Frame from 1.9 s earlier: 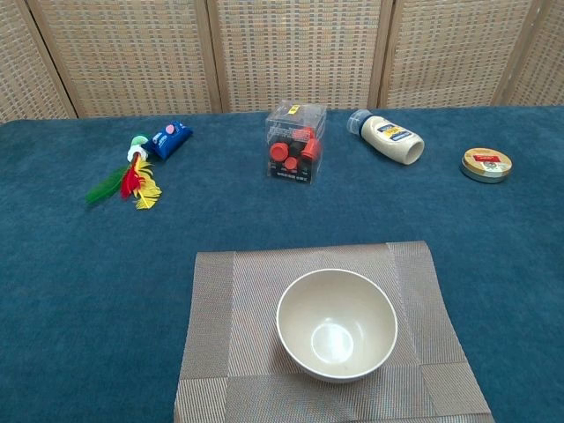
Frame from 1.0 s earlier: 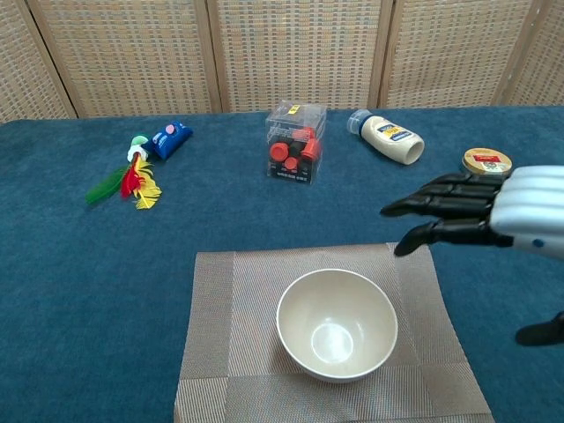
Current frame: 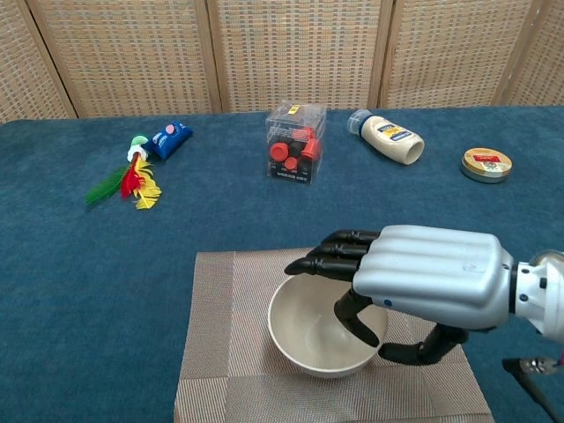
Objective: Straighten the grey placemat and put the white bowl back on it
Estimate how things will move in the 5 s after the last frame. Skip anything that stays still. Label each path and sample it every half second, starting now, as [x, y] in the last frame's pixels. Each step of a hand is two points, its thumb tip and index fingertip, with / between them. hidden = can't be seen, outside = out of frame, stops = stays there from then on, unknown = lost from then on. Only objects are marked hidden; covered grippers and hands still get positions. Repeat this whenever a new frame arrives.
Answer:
white bowl: [328, 321] [346, 177] [499, 130] [562, 170] [562, 193] stops
left robot hand: outside outside outside outside outside [0, 278]/[58, 189] [85, 369]/[137, 317] [144, 414]/[188, 384] [172, 421]/[200, 403] [182, 421]/[208, 416] [190, 418]/[204, 415]
right robot hand: [381, 351]/[376, 344] [384, 220]/[385, 211] [515, 162]/[517, 152] outside outside outside outside outside outside outside outside

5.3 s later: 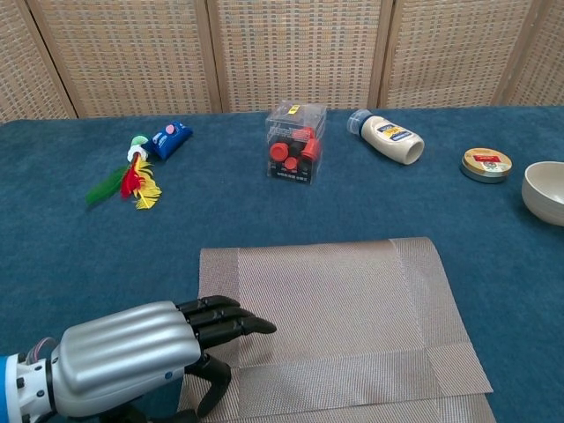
grey woven placemat: [329, 338] [328, 330] [303, 299] [240, 245] [198, 249] [204, 263] [204, 263] [204, 263] [203, 262] [200, 259] [195, 258]
left robot hand: [194, 415]/[201, 414] [209, 322]/[213, 318] [180, 163]/[182, 158] [96, 122]/[97, 115] [48, 133]/[45, 120] outside outside outside outside outside outside
right robot hand: outside outside outside outside outside outside [478, 284]/[390, 213] [412, 289]/[337, 231] [374, 288]/[308, 236] [349, 280]/[294, 236] [322, 257]/[301, 249]

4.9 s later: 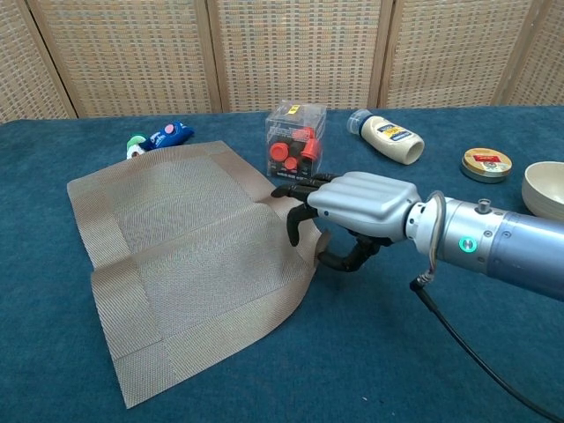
grey woven placemat: [194, 256] [199, 263] [324, 307] [399, 283] [389, 259] [389, 267] [389, 267] [389, 267] [389, 267] [391, 267] [401, 265]
left robot hand: outside outside outside outside outside outside outside [137, 253]/[190, 197] [192, 262]/[240, 223] [214, 272]/[259, 238] [235, 272]/[273, 245]
right robot hand: [319, 256]/[294, 245] [333, 260]/[327, 263] [488, 260]/[485, 268] [521, 162]/[504, 167] [520, 112]/[435, 100] [552, 84]/[450, 35] outside outside outside outside outside

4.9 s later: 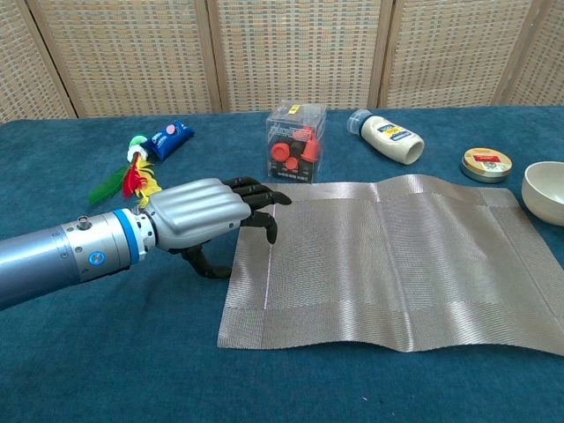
grey woven placemat: [398, 265] [410, 265] [413, 265] [409, 268] [371, 281] [323, 295] [288, 300] [273, 304] stops
left robot hand: [232, 273]/[271, 242] [248, 269]/[279, 256] [257, 262]/[270, 260] [253, 255]/[262, 255] [205, 265]/[213, 269] [148, 280]/[154, 288] [113, 280]/[120, 290] [63, 280]/[134, 207] outside outside outside

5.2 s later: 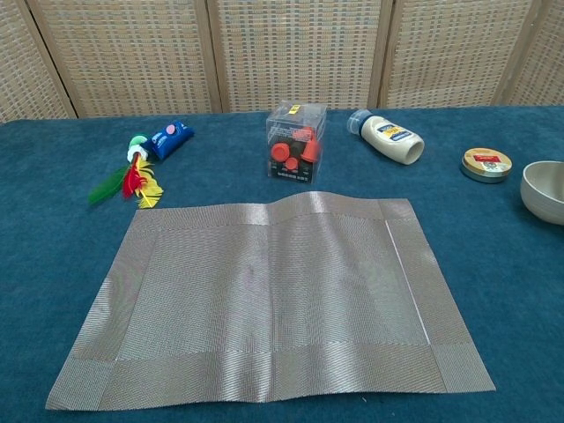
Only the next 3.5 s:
white bowl: [561, 193] [541, 161] [412, 166] [278, 216] [251, 248] [259, 254] [271, 254] [271, 254]
right robot hand: outside [555, 200]/[560, 184] [444, 207]/[445, 189] [320, 247]/[317, 234] [294, 273]/[289, 263] [344, 265]/[296, 229] [408, 249]/[306, 179] outside

